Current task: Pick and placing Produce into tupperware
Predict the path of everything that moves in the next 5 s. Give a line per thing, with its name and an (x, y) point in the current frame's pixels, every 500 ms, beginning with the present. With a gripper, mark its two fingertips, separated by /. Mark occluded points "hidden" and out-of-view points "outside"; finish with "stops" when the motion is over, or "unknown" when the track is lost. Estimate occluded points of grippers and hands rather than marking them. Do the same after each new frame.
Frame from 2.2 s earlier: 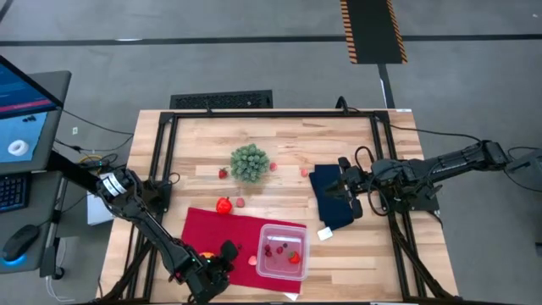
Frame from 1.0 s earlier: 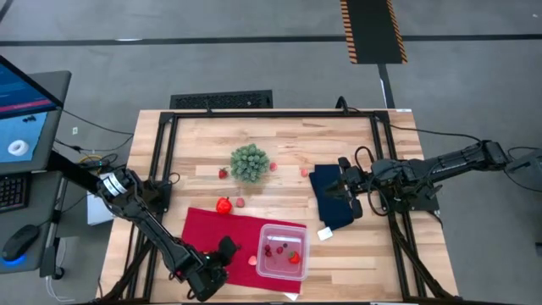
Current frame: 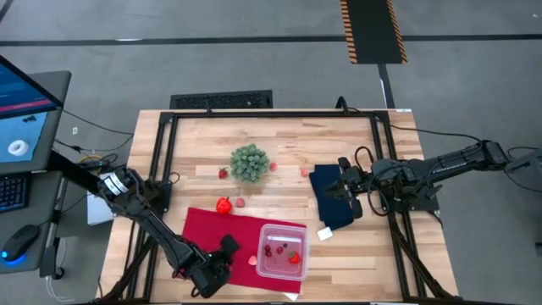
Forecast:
robot's left gripper: (233, 262)/(232, 263) (234, 262)/(233, 264) (235, 261)/(234, 262) (236, 263)/(236, 265) (237, 264)/(235, 268) (233, 256)/(230, 262) (235, 251)/(233, 255) (234, 253)/(234, 253) (235, 253)/(235, 253) (235, 252)/(233, 258) (236, 244)/(234, 251)

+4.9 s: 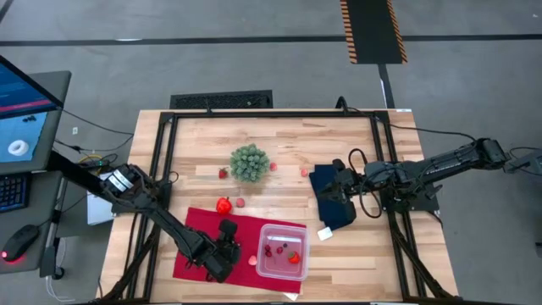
dark red berry: hidden hidden hidden hidden hidden hidden (268, 263) (270, 257) (271, 250) (270, 243) (270, 237)
robot's left gripper: (236, 243)/(234, 251) (236, 243)/(234, 251) (235, 245)/(234, 248) (235, 246)/(235, 246) (241, 246)/(241, 246) (261, 248)/(261, 248) (271, 259)/(271, 259) (273, 255)/(273, 255) (275, 251)/(274, 255) (255, 218)/(258, 227) (229, 231)/(233, 241)

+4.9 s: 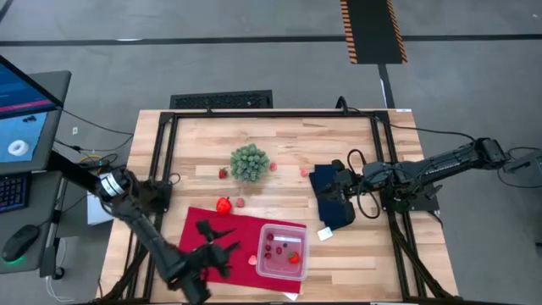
robot's left gripper: (235, 230)/(240, 240) (210, 222)/(215, 232) (202, 188)/(206, 193) (200, 177)/(206, 180) (213, 174)/(217, 178) (227, 177)/(229, 182) (221, 169)/(224, 174) (219, 163)/(222, 169) (218, 164)/(222, 169) (222, 166)/(224, 172) (222, 167)/(224, 173)

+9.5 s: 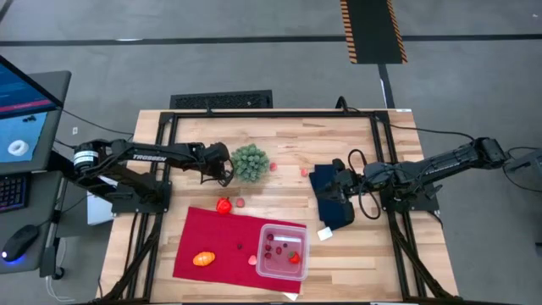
robot's left gripper: (222, 169)/(222, 169) (224, 169)/(224, 169) (220, 164)/(222, 165) (215, 163)/(223, 168) (214, 163)/(222, 166) (212, 164)/(221, 167) (212, 164)/(220, 167) (214, 166)/(216, 166) (216, 163)/(216, 164) (218, 156)/(218, 156) (225, 158)/(225, 158)

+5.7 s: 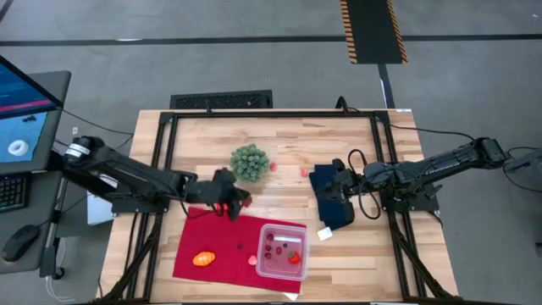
red strawberry: (247, 202) (267, 225) (279, 235) (282, 240) stops
robot's left gripper: (250, 193)/(250, 193) (270, 221)/(270, 221) (281, 232)/(281, 232) (277, 232)/(278, 238) (246, 211)/(251, 216) (215, 206)/(222, 210) (210, 199)/(216, 203) (202, 191)/(207, 195) (208, 190)/(211, 196) (218, 194)/(221, 201) (217, 193)/(223, 208)

